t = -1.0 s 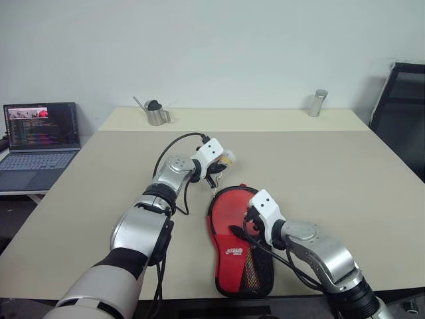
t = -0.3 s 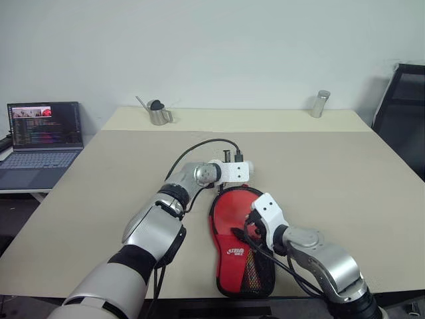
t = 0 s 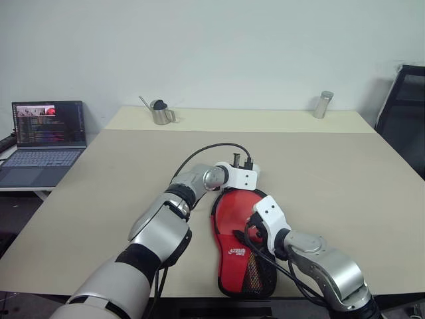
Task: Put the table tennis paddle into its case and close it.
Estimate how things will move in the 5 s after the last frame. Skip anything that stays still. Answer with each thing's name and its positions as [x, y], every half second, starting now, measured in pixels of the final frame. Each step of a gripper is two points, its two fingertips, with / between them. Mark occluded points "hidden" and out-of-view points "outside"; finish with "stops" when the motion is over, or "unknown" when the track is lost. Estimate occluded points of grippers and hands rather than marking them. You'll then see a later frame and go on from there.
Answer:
white plush zipper charm: [252, 171] [270, 176] [287, 185] [289, 197] [285, 197] [280, 193] [278, 191] stops
left gripper: [250, 173]/[248, 177] [268, 179]/[266, 184] [284, 187]/[281, 192] [286, 197]/[283, 201] [269, 193]/[268, 204] [247, 186]/[249, 204] [239, 189]/[242, 213] [247, 204]/[250, 229] [249, 206]/[252, 232] [247, 207]/[251, 233] [252, 209]/[255, 233]
right gripper: [254, 215]/[232, 231] [255, 218]/[234, 235] [256, 219]/[234, 236] [255, 219]/[233, 236] [259, 217]/[238, 233] [264, 213]/[244, 229] [276, 197]/[259, 216] [295, 171]/[284, 195] [280, 178]/[276, 201] [274, 186]/[273, 196] [276, 187]/[276, 194]

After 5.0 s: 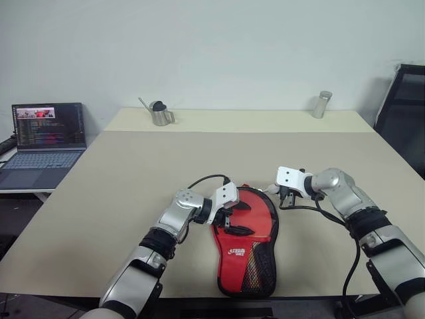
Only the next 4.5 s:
red and black paddle case: [244, 241] [247, 242] [251, 242] [255, 244] [262, 249] [265, 252] [265, 252] [263, 252] [256, 251] [256, 251]
white plush zipper charm: [278, 189] [294, 202] [311, 226] [326, 265] [333, 300] hidden hidden [309, 314] hidden hidden
left gripper: [252, 209]/[255, 233] [254, 210]/[257, 234] [258, 211]/[260, 236] [262, 213]/[264, 238] [271, 216]/[273, 241] [277, 216]/[278, 241] [277, 216]/[280, 241] [275, 216]/[278, 241] [259, 211]/[263, 236] [227, 199]/[233, 223]
right gripper: [276, 187]/[276, 194] [293, 199]/[292, 206] [312, 223]/[311, 230] [328, 262]/[326, 270] [337, 295]/[335, 305] [332, 316]/[328, 318] [321, 318]/[318, 318] [305, 286]/[303, 308] [305, 220]/[301, 255] [303, 183]/[292, 207]

